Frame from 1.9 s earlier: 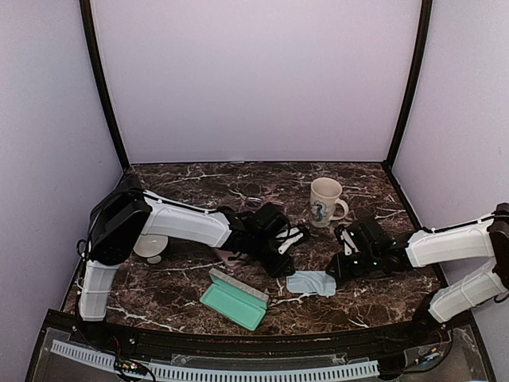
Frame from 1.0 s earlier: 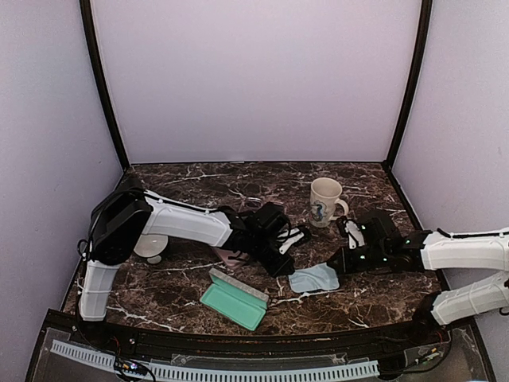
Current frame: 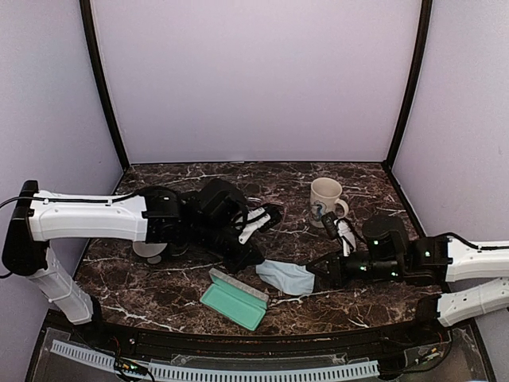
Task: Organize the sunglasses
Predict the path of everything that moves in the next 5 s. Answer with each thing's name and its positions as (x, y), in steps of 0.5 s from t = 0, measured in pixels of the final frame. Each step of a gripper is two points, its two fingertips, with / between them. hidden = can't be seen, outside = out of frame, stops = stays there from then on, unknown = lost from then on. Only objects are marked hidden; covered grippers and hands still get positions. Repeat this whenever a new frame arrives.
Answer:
light blue cleaning cloth: (285, 277) (266, 285) (246, 293) (226, 301) (227, 303) (229, 304) (230, 305) (231, 305) (233, 305) hidden hidden
robot's left gripper: (262, 260)/(262, 261) (238, 265)/(238, 266) (209, 285)/(210, 286) (200, 286)/(200, 286) (205, 286)/(206, 287) (211, 287)/(212, 288) (218, 288)/(218, 288) (220, 289)/(221, 289) (221, 294)/(222, 294) (221, 303)/(221, 303) (233, 312)/(234, 313)
robot's right gripper: (308, 266)/(308, 266) (281, 282)/(282, 282) (264, 295)/(264, 295) (249, 301)/(249, 301) (250, 308)/(250, 307) (252, 311)/(252, 311) (260, 307)/(260, 307) (263, 303)/(263, 303) (265, 298)/(265, 298) (262, 298)/(262, 297) (265, 293)/(266, 292)

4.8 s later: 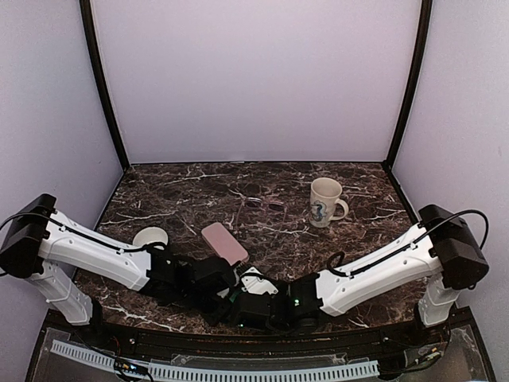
light blue cleaning cloth: hidden (243, 305) (241, 308) (238, 314) (235, 319) (235, 322) (235, 321) (237, 315) (236, 313) (235, 310) (235, 307)
robot's left gripper: (229, 312)/(229, 312) (233, 301)/(234, 301) (223, 302)/(224, 302) (212, 305)/(212, 305) (213, 310)/(214, 311) (209, 315)/(210, 315) (211, 306)/(211, 306) (214, 299)/(215, 300) (213, 294)/(214, 295) (213, 292)/(214, 292) (214, 289)/(215, 290)
robot's right gripper: (263, 294)/(263, 294) (269, 292)/(269, 292) (261, 300)/(261, 300) (262, 307)/(262, 307) (258, 315)/(258, 315) (257, 317)/(258, 317) (260, 312)/(261, 312) (262, 307)/(263, 307) (260, 301)/(261, 301) (260, 297)/(261, 297) (261, 296)/(261, 296)

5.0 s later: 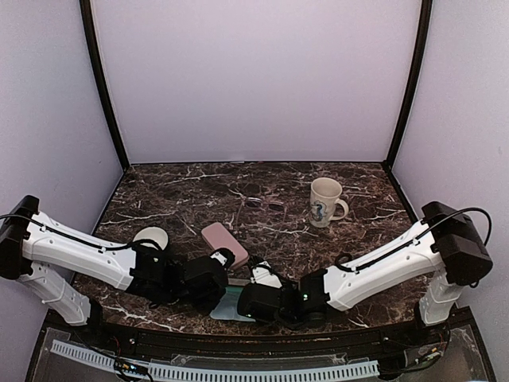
clear pink-framed sunglasses: (263, 207) (263, 207) (263, 207) (263, 207) (263, 207) (263, 207) (263, 207) (263, 207) (262, 204) (265, 197) (271, 199)
robot's left gripper: (214, 289)/(215, 290) (216, 286)/(217, 287) (215, 290)/(216, 291) (209, 293)/(216, 299) (204, 296)/(217, 307) (199, 247)/(218, 258) (219, 211)/(237, 219) (221, 213)/(239, 221) (218, 213)/(236, 222) (215, 209)/(233, 219) (223, 210)/(239, 231)
robot's right gripper: (261, 296)/(261, 296) (262, 294)/(262, 294) (261, 296)/(262, 295) (261, 300)/(267, 297) (262, 306)/(278, 299) (274, 247)/(294, 243) (281, 220)/(299, 220) (272, 219)/(286, 219) (279, 219)/(285, 219) (292, 200)/(292, 200) (301, 196)/(302, 196)

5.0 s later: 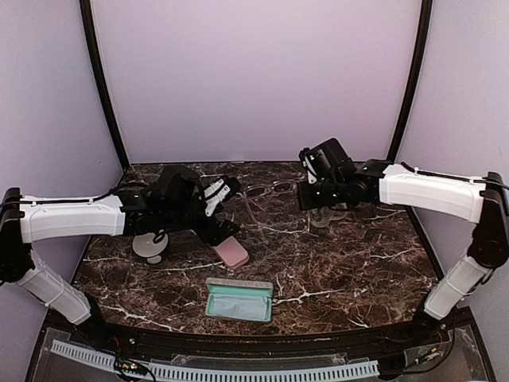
clear pink-framed sunglasses: (271, 198) (270, 219) (266, 225) (265, 225) (265, 226) (265, 227) (265, 227) (266, 227) (267, 228) (268, 229) (265, 234)
robot's left gripper: (223, 210)/(239, 231) (231, 215)/(246, 247) (240, 215)/(251, 248) (239, 212)/(254, 239) (241, 214)/(257, 239) (247, 222)/(256, 237) (249, 226)/(255, 236) (250, 228)/(253, 233) stops
robot's right gripper: (301, 196)/(302, 196) (301, 215)/(301, 215) (297, 220)/(298, 219) (292, 225)/(292, 224) (292, 227)/(292, 227) (290, 229)/(291, 229) (290, 229)/(290, 229) (288, 232)/(290, 231) (281, 237)/(292, 232) (299, 225)/(310, 223) (276, 241)/(285, 238)

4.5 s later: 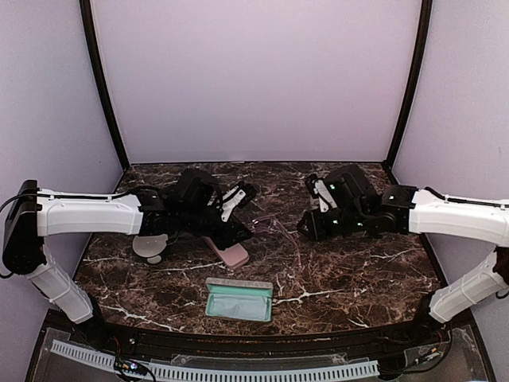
clear pink-framed sunglasses: (268, 229) (265, 234) (262, 239) (260, 245) (262, 253) (261, 258) (260, 263) (262, 266) (259, 267) stops
robot's left gripper: (247, 231)/(251, 236) (248, 232)/(253, 236) (252, 235)/(256, 239) (254, 247)/(257, 252) (257, 256)/(258, 260) (258, 261)/(258, 266) (259, 265)/(258, 269) (258, 271)/(259, 272) (261, 271)/(262, 270) (262, 275)/(263, 273) (262, 278)/(264, 273)
robot's right gripper: (298, 228)/(309, 225) (274, 240)/(284, 237) (272, 242)/(284, 237) (276, 254)/(297, 237) (279, 273)/(288, 251) (275, 276)/(278, 261) (275, 278)/(278, 260) (280, 289)/(290, 256) (277, 290)/(285, 255) (280, 284)/(285, 261) (283, 285)/(287, 265)

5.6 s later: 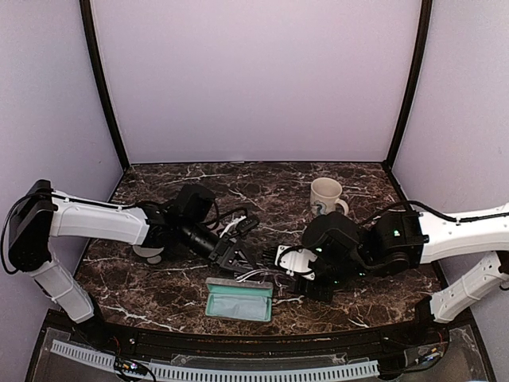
clear pink-framed sunglasses: (263, 275) (260, 277) (257, 279) (257, 281) (256, 283) (254, 286) (253, 290) (251, 292) (247, 288) (240, 271) (233, 253)
robot's left gripper: (253, 276)/(258, 272) (238, 249)/(242, 248) (253, 274)/(257, 272) (262, 284)/(265, 281) (262, 285)/(265, 282) (262, 282)/(263, 280) (260, 286)/(260, 284) (257, 289)/(257, 288) (256, 290)/(257, 289) (250, 291)/(251, 290) (237, 252)/(240, 250)
robot's right gripper: (288, 290)/(292, 270) (285, 290)/(289, 271) (281, 291)/(285, 272) (281, 292)/(285, 273) (281, 295)/(284, 276) (280, 298)/(282, 278) (280, 301)/(281, 281) (276, 302)/(278, 282) (276, 302)/(278, 280) (274, 303)/(280, 268) (259, 282)/(278, 253)

